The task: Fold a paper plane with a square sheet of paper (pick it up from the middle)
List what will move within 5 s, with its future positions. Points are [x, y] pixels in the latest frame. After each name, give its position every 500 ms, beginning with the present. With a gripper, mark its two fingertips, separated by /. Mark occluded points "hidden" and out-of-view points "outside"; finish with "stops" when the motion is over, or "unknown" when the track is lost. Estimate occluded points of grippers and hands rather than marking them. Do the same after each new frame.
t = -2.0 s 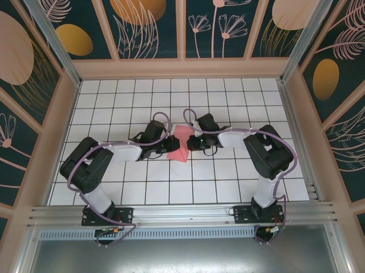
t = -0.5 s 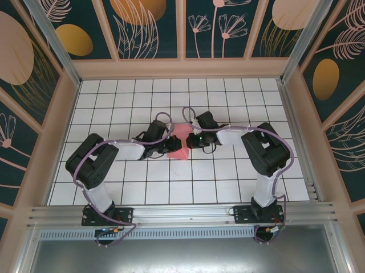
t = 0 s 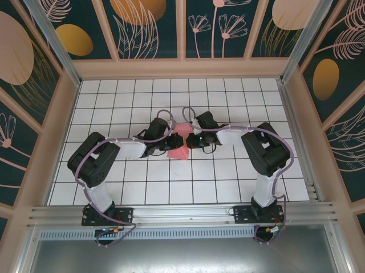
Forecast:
robot's right gripper: [188, 144]/[188, 144] [188, 144]/[188, 144] [188, 144]/[188, 144] [188, 144]/[188, 144] [188, 144]/[188, 144] [189, 141]/[192, 141] [188, 145]/[188, 145] [184, 152]/[184, 152] [184, 155]/[184, 155] [185, 156]/[186, 156] [186, 157]/[186, 157]

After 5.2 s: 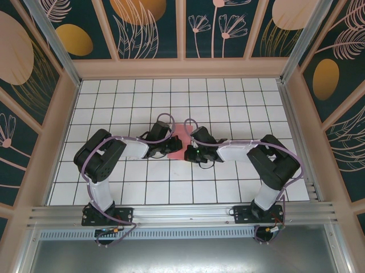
robot's left gripper: [181, 146]/[181, 146] [181, 146]/[181, 146] [181, 146]/[181, 146] [183, 141]/[184, 141] [182, 149]/[183, 149] [182, 149]/[182, 149] [175, 140]/[176, 140] [165, 129]/[165, 129] [178, 138]/[178, 138] [177, 142]/[177, 142] [177, 142]/[177, 142]
robot's right gripper: [186, 158]/[186, 158] [187, 156]/[187, 156] [187, 156]/[187, 156] [187, 156]/[187, 156] [187, 156]/[187, 156] [187, 156]/[187, 156] [187, 155]/[187, 155] [187, 155]/[187, 155] [186, 155]/[187, 155] [189, 151]/[191, 151] [190, 140]/[195, 143]

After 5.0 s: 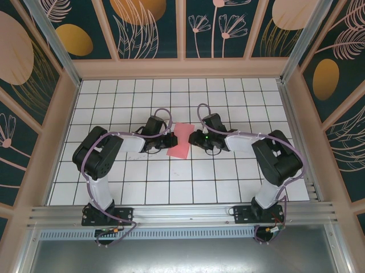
pink folded paper: [181, 140] [181, 140] [181, 140] [181, 140] [181, 140] [182, 140] [177, 131] [154, 118] [136, 119] [143, 126] [150, 133]
robot's left gripper: [177, 142]/[177, 142] [177, 141]/[178, 140] [177, 139]/[179, 139] [173, 141]/[178, 140] [176, 141]/[181, 139] [179, 140]/[180, 139] [176, 138]/[177, 138] [149, 110]/[150, 110] [145, 130]/[146, 130] [155, 138]/[161, 140] [163, 120]/[181, 119]
robot's right gripper: [190, 140]/[195, 143] [188, 140]/[191, 142] [189, 142]/[189, 142] [190, 141]/[190, 141] [191, 142]/[191, 142] [191, 141]/[194, 142] [197, 131]/[207, 136] [205, 122]/[219, 129] [208, 125]/[224, 134] [209, 126]/[225, 135] [202, 123]/[215, 130]

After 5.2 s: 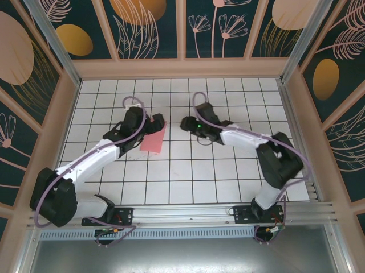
pink folded paper: [153, 135] [153, 135] [161, 140] [178, 147] [181, 148] [180, 147] stops
robot's left gripper: [142, 124]/[160, 119] [120, 134]/[137, 123] [123, 134]/[139, 124] [142, 134]/[153, 128] [171, 147]/[173, 146] [173, 154]/[173, 153] [173, 154]/[173, 154] [172, 154]/[173, 153] [174, 144]/[176, 143] [174, 143]/[175, 143] [172, 146]/[173, 146]
robot's right gripper: [184, 125]/[193, 128] [146, 130]/[152, 132] [153, 136]/[159, 138] [175, 144]/[181, 146] [182, 143]/[183, 143] [182, 143]/[183, 144] [178, 142]/[179, 143] [181, 146]/[182, 146] [181, 144]/[182, 144] [186, 147]/[193, 151] [182, 152]/[188, 156]

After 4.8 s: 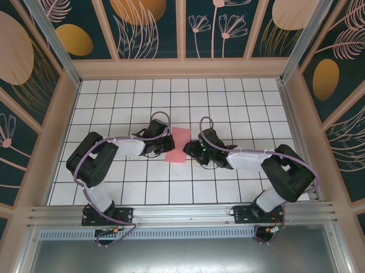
robot's left gripper: [172, 146]/[173, 146] [172, 146]/[173, 146] [172, 146]/[173, 146] [177, 140]/[177, 140] [175, 144]/[176, 144] [175, 143]/[176, 143] [173, 139]/[173, 139] stops
robot's right gripper: [185, 150]/[192, 155] [182, 155]/[186, 159] [181, 156]/[181, 156] [185, 162]/[186, 162] [183, 159]/[183, 159] [178, 155]/[178, 155] [178, 154]/[178, 154] [178, 154]/[178, 154] stops

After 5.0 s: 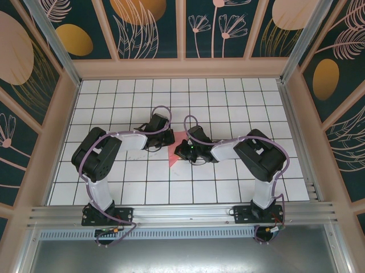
robot's left gripper: [172, 140]/[173, 140] [172, 140]/[173, 140] [171, 139]/[172, 139] [155, 128]/[159, 126] [162, 139]/[165, 138] [171, 143]/[171, 143] [171, 143]/[171, 143] [166, 135]/[169, 134] [164, 139]/[168, 137] [166, 146]/[169, 145] [168, 149]/[169, 149]

